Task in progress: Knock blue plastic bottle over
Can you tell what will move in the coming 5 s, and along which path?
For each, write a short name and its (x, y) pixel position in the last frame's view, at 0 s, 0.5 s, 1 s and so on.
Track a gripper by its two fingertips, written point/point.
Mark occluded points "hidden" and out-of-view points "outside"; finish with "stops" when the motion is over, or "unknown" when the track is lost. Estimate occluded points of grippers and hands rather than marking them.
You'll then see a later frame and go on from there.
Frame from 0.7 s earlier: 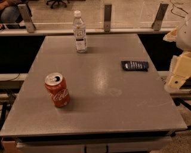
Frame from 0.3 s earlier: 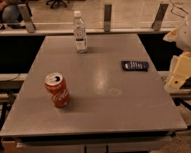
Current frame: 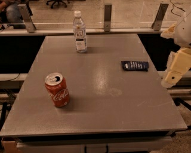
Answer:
clear plastic bottle with white cap: (80, 33) (80, 33) (80, 33) (80, 33) (80, 33) (80, 33) (80, 33) (80, 33) (79, 33) (79, 32) (86, 27)
robot gripper with yellow fingers: (165, 85)/(161, 35) (142, 65)/(145, 22) (122, 50)/(132, 13) (110, 43)/(124, 9) (102, 44)/(115, 12) (85, 46)/(101, 20) (76, 45)/(92, 24) (72, 44)/(87, 26) (67, 42)/(81, 27) (70, 36)/(77, 29) (78, 33)/(85, 24)

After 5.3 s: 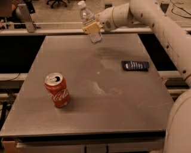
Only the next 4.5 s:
clear plastic bottle with white cap: (91, 24) (98, 29) (103, 37) (98, 43) (91, 50) (97, 64) stops
robot gripper with yellow fingers: (84, 30)/(90, 20) (92, 37)/(96, 25) (99, 45)/(101, 30) (96, 52)/(96, 35) (90, 59)/(89, 41) (93, 68)/(85, 36) (96, 65)/(89, 35) (109, 56)/(115, 28) (123, 47)/(141, 22) (137, 40)/(161, 16)

